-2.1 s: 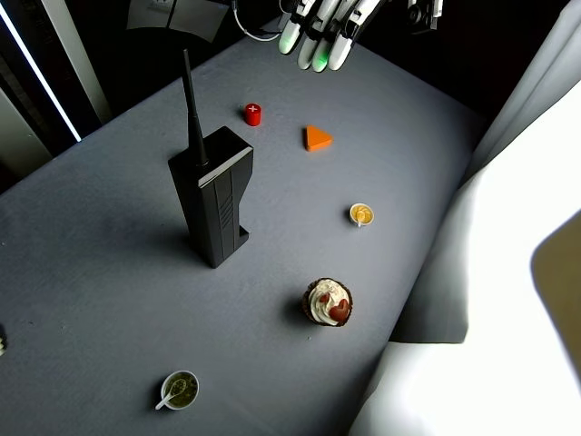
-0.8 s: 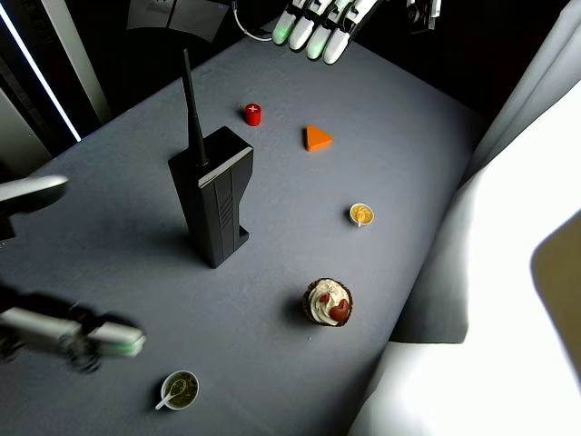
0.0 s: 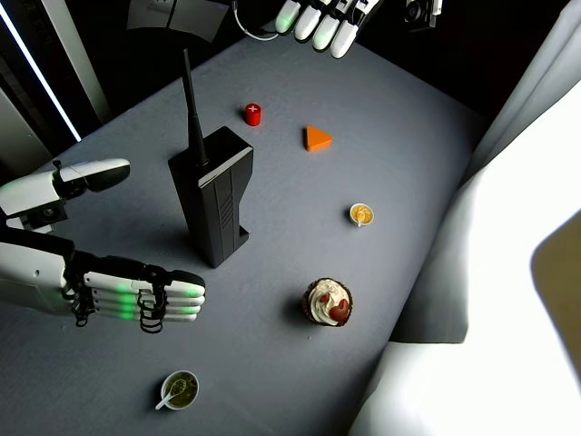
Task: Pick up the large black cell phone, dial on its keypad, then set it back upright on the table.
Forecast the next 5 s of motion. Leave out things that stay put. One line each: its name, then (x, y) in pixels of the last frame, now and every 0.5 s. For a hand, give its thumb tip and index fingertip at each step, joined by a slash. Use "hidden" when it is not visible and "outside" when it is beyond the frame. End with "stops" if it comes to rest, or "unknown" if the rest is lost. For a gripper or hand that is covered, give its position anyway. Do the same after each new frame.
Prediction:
large black cell phone: (212, 189) (212, 189) (212, 189) (212, 189) (219, 189) (230, 188) (243, 180) (266, 140) (292, 93) (303, 64) (301, 59)
left robot hand: (129, 167)/(204, 284) (145, 154)/(221, 269) (168, 147)/(250, 254) (186, 149)/(265, 246) (199, 153)/(272, 219) (213, 156)/(279, 183) (225, 144)/(288, 168) (247, 102)/(315, 120) (276, 44)/(354, 58) (291, 4)/(376, 14) (287, 2)/(373, 11)
right robot hand: (292, 2)/(281, 31) (292, 2)/(281, 32) (293, 3)/(282, 34) (294, 3)/(283, 34) (294, 3)/(283, 35) (294, 3)/(283, 35) (294, 3)/(284, 36) (283, 13)/(297, 36) (283, 23)/(326, 36) (311, 30)/(350, 62) (328, 47)/(362, 92)

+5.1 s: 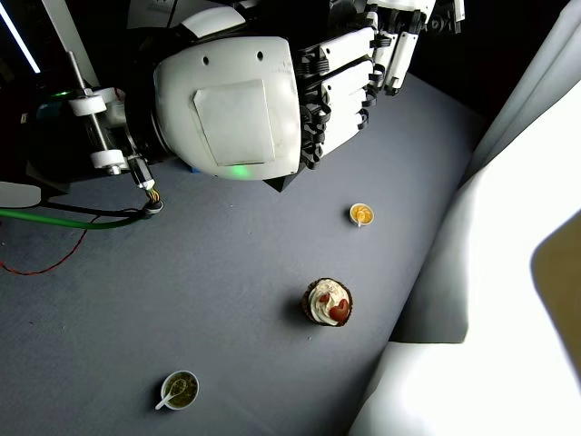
large black cell phone: (300, 58) (303, 65) (303, 70) (300, 71) (300, 72) (299, 85) (288, 115) (276, 150) (262, 175) (246, 193) (233, 204)
left robot hand: (286, 2)/(372, 11) (290, 8)/(375, 19) (291, 13)/(377, 25) (289, 14)/(375, 26) (288, 16)/(375, 28) (286, 28)/(368, 44) (273, 65)/(351, 81) (258, 108)/(331, 124) (242, 136)/(313, 153) (226, 155)/(293, 176) (212, 165)/(276, 189)
right robot hand: (331, 50)/(365, 98) (326, 50)/(353, 99) (316, 47)/(339, 96) (315, 45)/(340, 93) (333, 52)/(363, 98) (320, 39)/(354, 81) (294, 37)/(332, 63) (264, 38)/(306, 45) (259, 32)/(277, 51) (268, 27)/(264, 60) (270, 27)/(262, 59)

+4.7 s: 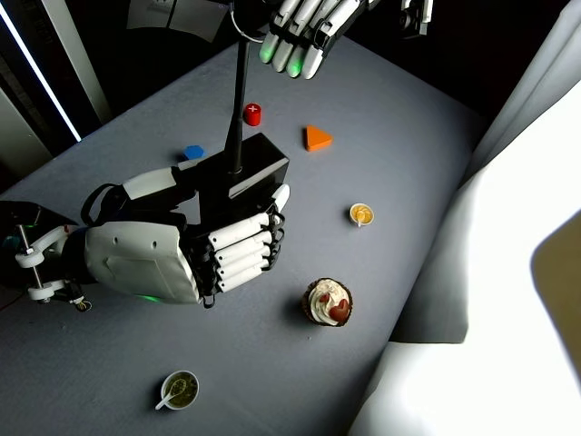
large black cell phone: (240, 201) (228, 206) (218, 209) (210, 208) (205, 207) (202, 206) (196, 204) stops
left robot hand: (219, 163)/(285, 185) (207, 167)/(270, 191) (196, 170)/(258, 194) (187, 171)/(248, 193) (181, 171)/(245, 194) (177, 171)/(245, 195) (172, 162)/(261, 213) (142, 119)/(260, 245) (117, 139)/(227, 262) (48, 165)/(134, 286) (0, 182)/(69, 302)
right robot hand: (271, 27)/(264, 60) (269, 26)/(261, 58) (269, 25)/(260, 57) (269, 25)/(260, 56) (272, 21)/(265, 52) (277, 16)/(271, 46) (284, 7)/(282, 31) (281, 27)/(296, 48) (281, 29)/(297, 55) (281, 29)/(298, 60) (281, 28)/(300, 64)

